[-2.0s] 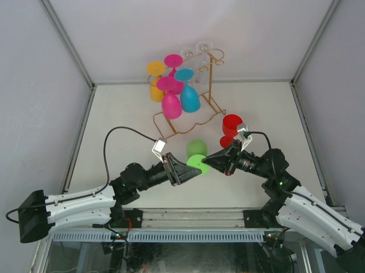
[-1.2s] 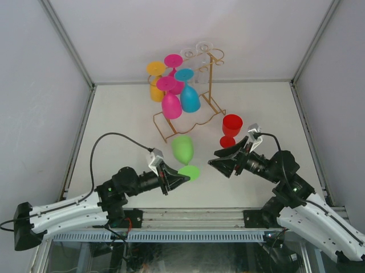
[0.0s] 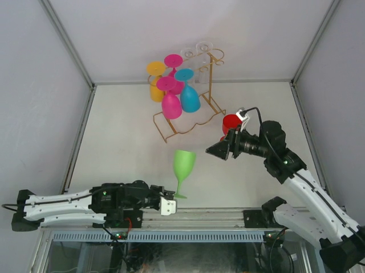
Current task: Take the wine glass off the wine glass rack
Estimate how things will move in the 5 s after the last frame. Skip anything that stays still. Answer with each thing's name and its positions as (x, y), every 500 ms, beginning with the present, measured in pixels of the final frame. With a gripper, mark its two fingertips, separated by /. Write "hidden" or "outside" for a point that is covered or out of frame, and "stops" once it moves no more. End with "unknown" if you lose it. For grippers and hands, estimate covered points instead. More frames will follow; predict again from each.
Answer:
green plastic wine glass: (183, 168) (184, 169) (184, 170) (185, 171) (186, 172) (187, 173) (188, 173) (188, 172) (198, 166) (217, 157) (236, 149)
robot's left gripper: (175, 193)/(175, 193) (175, 193)/(175, 193) (175, 195)/(175, 195) (175, 197)/(175, 197) (176, 197)/(176, 197) (175, 197)/(175, 197) (174, 195)/(174, 195) (173, 191)/(172, 193) (170, 175)/(174, 198) (142, 147)/(161, 159) (119, 152)/(140, 151)
robot's right gripper: (207, 150)/(213, 146) (195, 141)/(201, 140) (184, 148)/(188, 147) (182, 156)/(184, 155) (183, 161)/(185, 159) (185, 164)/(186, 162) (185, 164)/(187, 161) (186, 160)/(186, 160) (189, 155)/(189, 154) (205, 149)/(205, 149) (232, 154)/(232, 154)

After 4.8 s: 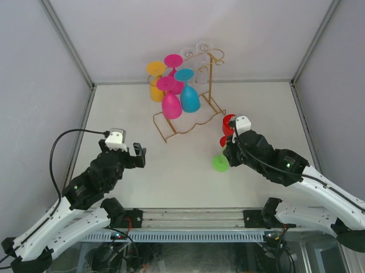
green plastic wine glass: (230, 150) (246, 147) (262, 145) (256, 138) (252, 137) stops
robot's left gripper: (123, 146)/(145, 148) (119, 157)/(140, 155) (117, 158)/(138, 156) stops
robot's right gripper: (224, 152)/(224, 152) (248, 148)/(249, 148) (258, 139)/(258, 139) (249, 132)/(249, 132) (245, 131)/(245, 131) (241, 130)/(241, 130) (242, 130)/(242, 130) (242, 130)/(243, 129) (241, 127)/(245, 126) (235, 118)/(243, 117) (221, 105)/(231, 105)

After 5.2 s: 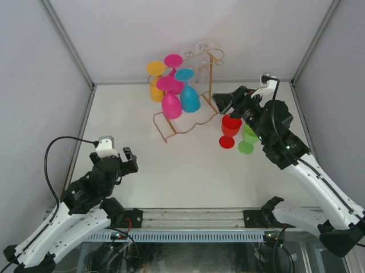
robot's right gripper: (215, 94)/(225, 95) (195, 78)/(204, 83) (191, 69)/(197, 75) (191, 73)/(196, 79) (192, 72)/(196, 77) (191, 72)/(194, 75) (192, 72)/(194, 75) (193, 72)/(194, 73) (192, 72)/(193, 73) (193, 70)/(193, 70) (192, 70)/(192, 70)

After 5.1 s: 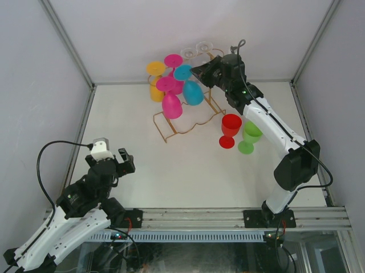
blue plastic wine glass: (190, 87) (190, 89) (191, 90) (193, 98) (195, 117) (198, 141) (198, 155) (197, 158) (196, 160) (194, 162) (193, 160)
robot's left gripper: (110, 160)/(131, 156) (110, 160)/(131, 156) (110, 160)/(131, 156) (110, 160)/(131, 156) (111, 159)/(132, 155) (135, 156)/(149, 152) (171, 164)/(176, 166) (186, 168)/(191, 170) (191, 168)/(193, 169) (189, 170)/(189, 170) (188, 172)/(191, 175)
robot's right gripper: (192, 70)/(192, 70) (193, 71)/(193, 71) (195, 72)/(195, 72) (197, 73)/(197, 73) (201, 96)/(201, 96) (204, 143)/(204, 143) (203, 152)/(203, 152) (202, 156)/(202, 156) (202, 159)/(202, 158) (200, 166)/(200, 165) (197, 170)/(197, 170)

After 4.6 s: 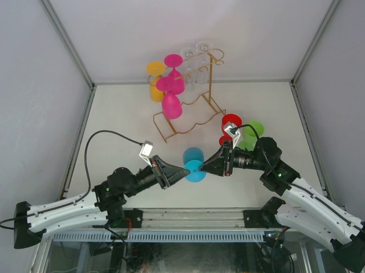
blue plastic wine glass: (194, 162) (192, 160) (191, 159) (192, 159) (187, 164) (179, 169) (183, 172) (188, 176) stops
robot's left gripper: (189, 171)/(189, 171) (190, 173)/(192, 176) (196, 175)/(197, 177) (197, 174)/(197, 174) (191, 181)/(191, 181) (179, 193)/(179, 193) (179, 199)/(179, 199) (176, 203)/(176, 203) (179, 198)/(179, 198) stops
robot's right gripper: (199, 168)/(199, 167) (197, 171)/(197, 171) (197, 167)/(197, 167) (198, 169)/(198, 169) (202, 167)/(205, 160) (221, 149)/(230, 146) (215, 155)/(224, 151) (209, 160)/(216, 156) (202, 162)/(208, 160) (194, 161)/(198, 159) (191, 165)/(193, 163)

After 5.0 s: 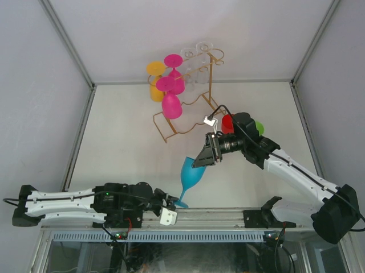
blue plastic wine glass: (190, 177) (188, 175) (186, 174) (187, 175) (189, 176) (190, 176) (189, 175) (190, 175) (195, 166) (213, 152) (228, 149)
robot's left gripper: (178, 200)/(178, 200) (175, 199)/(175, 199) (175, 197)/(175, 197) (174, 197)/(174, 197) (174, 198)/(174, 198) (176, 197)/(176, 197) (176, 195)/(176, 195) (174, 189)/(173, 198) (170, 172)/(173, 195) (143, 143)/(163, 156) (120, 143)/(142, 147)
robot's right gripper: (191, 166)/(193, 164) (190, 169)/(191, 167) (191, 159)/(196, 156) (186, 165)/(189, 163) (187, 172)/(188, 169) (188, 171)/(188, 170) (188, 169)/(188, 169) (189, 170)/(189, 170) (192, 163)/(193, 163) (211, 147)/(211, 147) (225, 151)/(225, 151)

